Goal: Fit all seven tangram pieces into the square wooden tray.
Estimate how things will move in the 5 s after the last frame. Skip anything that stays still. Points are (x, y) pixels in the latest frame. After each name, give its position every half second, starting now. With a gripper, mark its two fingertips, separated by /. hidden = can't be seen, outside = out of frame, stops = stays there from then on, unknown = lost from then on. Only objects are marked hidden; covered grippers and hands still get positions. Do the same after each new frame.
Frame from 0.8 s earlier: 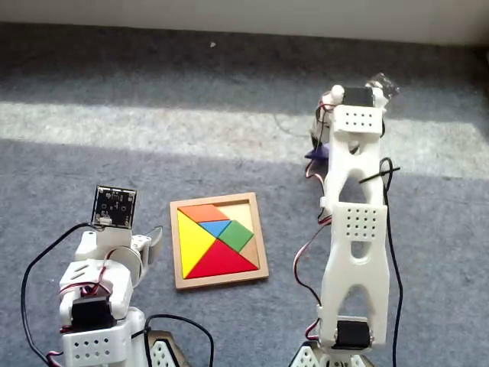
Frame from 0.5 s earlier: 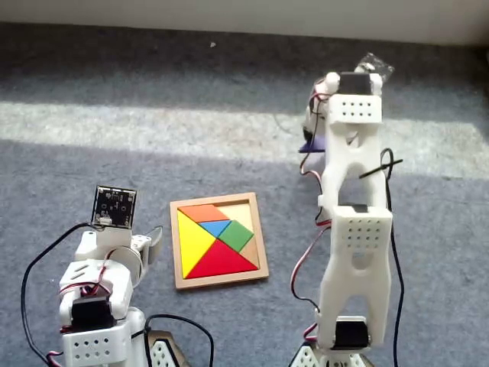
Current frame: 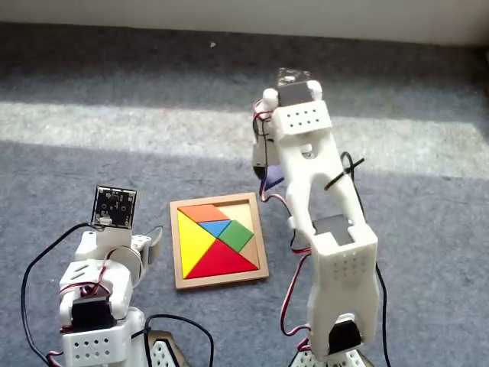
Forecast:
purple triangle tangram piece: (275, 176) (247, 203) (248, 206) (248, 208) (244, 209) (244, 207) (244, 207) (242, 208) (238, 211) stops
right gripper: (264, 178)/(281, 174) (236, 208)/(254, 198) (238, 211)/(254, 200) (239, 213)/(255, 203) (235, 216)/(251, 205) (235, 216)/(256, 202) (241, 208)/(257, 198) (246, 204)/(255, 197) (243, 213)/(249, 207) (248, 209)/(255, 203) (271, 186)/(277, 182)

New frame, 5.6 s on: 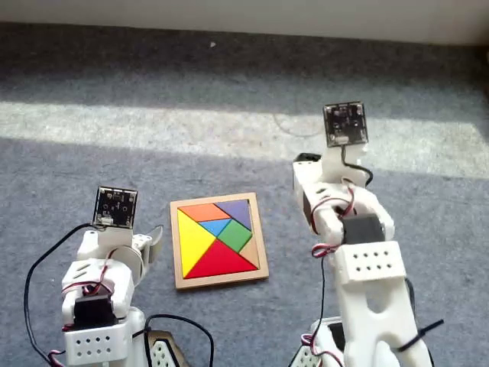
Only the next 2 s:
right gripper: (298, 158)/(303, 156) (315, 168)/(319, 168) (308, 210)/(313, 208) (317, 245)/(321, 243) (319, 259)/(323, 257)

